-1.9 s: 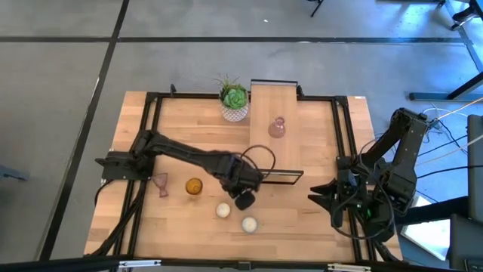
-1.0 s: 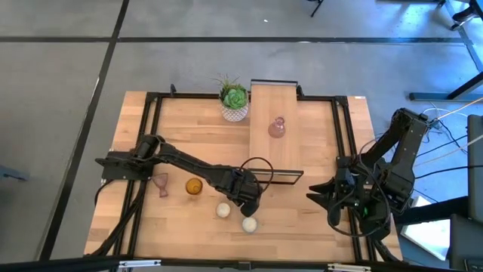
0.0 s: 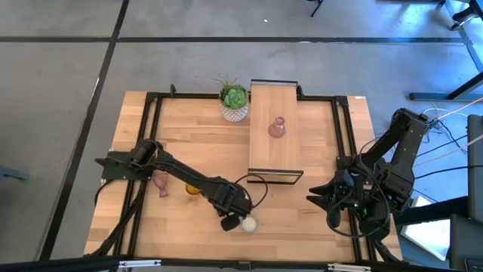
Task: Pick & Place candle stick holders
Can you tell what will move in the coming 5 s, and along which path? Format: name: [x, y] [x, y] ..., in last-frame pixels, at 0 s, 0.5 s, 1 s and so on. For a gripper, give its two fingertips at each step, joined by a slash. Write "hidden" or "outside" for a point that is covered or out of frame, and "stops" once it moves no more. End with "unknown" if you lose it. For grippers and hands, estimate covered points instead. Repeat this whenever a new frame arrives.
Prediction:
robot's left gripper: [223, 206]/[224, 209] [228, 203]/[229, 206] [219, 201]/[220, 204] [222, 204]/[222, 207] [220, 205]/[221, 208] [221, 202]/[222, 205] [219, 199]/[220, 202] [220, 200]/[221, 202] [219, 205]/[219, 205] [224, 200]/[224, 200] [244, 168]/[244, 168]

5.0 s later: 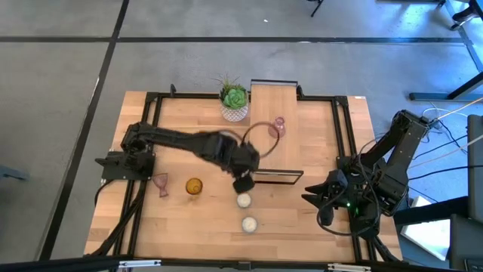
white tealight candle: hidden [260, 148] [257, 151] [254, 154] [255, 157] [258, 159] stops
robot's left gripper: [244, 168]/[244, 168] [258, 144]/[258, 144] [254, 141]/[254, 141] [253, 148]/[253, 148] [259, 152]/[259, 152] [260, 154]/[260, 154] [261, 149]/[262, 153] [255, 147]/[255, 152] [245, 175]/[246, 179] [238, 195]/[240, 198] [232, 206]/[234, 210]
robot's right gripper: [302, 196]/[305, 189] [296, 185]/[301, 180] [273, 160]/[281, 159] [269, 156]/[278, 156] [269, 157]/[278, 157] [268, 158]/[277, 157] [268, 158]/[277, 158] [267, 167]/[276, 164] [272, 195]/[278, 189] [269, 225]/[275, 218] [260, 231]/[269, 226]

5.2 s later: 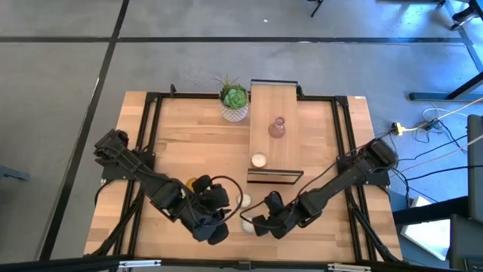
robot's right gripper: [255, 226]/[264, 223] [251, 226]/[261, 224] [255, 223]/[262, 221] [255, 221]/[261, 220] [259, 223]/[263, 222] [264, 226]/[264, 226] [273, 221]/[273, 221] [271, 181]/[271, 181] [266, 157]/[266, 157] [277, 146]/[277, 146] [294, 155]/[294, 155]

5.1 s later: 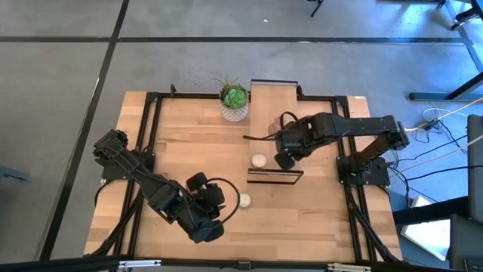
robot's left gripper: [223, 203]/[224, 207] [222, 205]/[223, 209] [221, 207]/[223, 212] [222, 207]/[223, 211] [221, 208]/[222, 213] [221, 208]/[222, 212] [221, 208]/[222, 213] [207, 206]/[208, 210] [219, 186]/[221, 189] [226, 169]/[229, 172] [206, 158]/[208, 161]
robot's right gripper: [293, 153]/[293, 153] [289, 157]/[289, 157] [289, 156]/[289, 156] [288, 154]/[288, 154] [287, 158]/[287, 158] [285, 159]/[289, 157] [273, 151]/[279, 148] [275, 184]/[279, 180] [285, 207]/[288, 201] [307, 197]/[310, 192] [303, 189]/[306, 184]

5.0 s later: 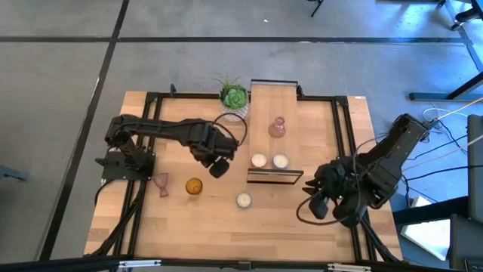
robot's left gripper: [206, 158]/[208, 161] [189, 168]/[192, 171] [175, 177]/[178, 179] [183, 177]/[186, 179] [181, 175]/[184, 177] [183, 176]/[188, 179] [183, 177]/[188, 180] [184, 179]/[190, 183] [185, 181]/[191, 186] [188, 183]/[192, 186] [193, 185]/[193, 185]
robot's right gripper: [303, 189]/[306, 184] [303, 189]/[306, 184] [301, 178]/[304, 173] [294, 173]/[298, 168] stops

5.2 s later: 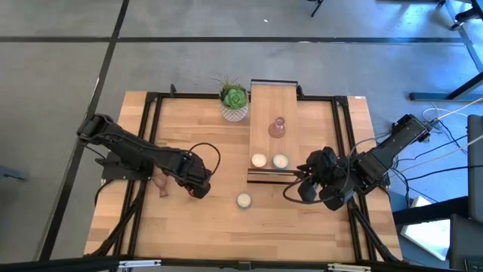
amber glass candlestick holder: [195, 187] [217, 168] [240, 150] [246, 152] [251, 154] [257, 156] [257, 155] [256, 155] [254, 156] [251, 154] [250, 153]
robot's left gripper: [191, 185]/[192, 186] [211, 167]/[212, 167] [231, 148]/[231, 148] [241, 150]/[241, 151] [245, 152]/[245, 152] [247, 153]/[247, 153] [247, 150]/[247, 150] [247, 150]/[247, 151] [247, 151]/[246, 151] [247, 150]/[247, 151] [247, 146]/[245, 149]
robot's right gripper: [294, 173]/[297, 168] [288, 173]/[291, 167] [282, 174]/[279, 167] [281, 174]/[276, 161] [281, 171]/[276, 159] [277, 166]/[273, 154] [274, 167]/[269, 155] [270, 164]/[266, 156] [265, 160]/[264, 157] stops

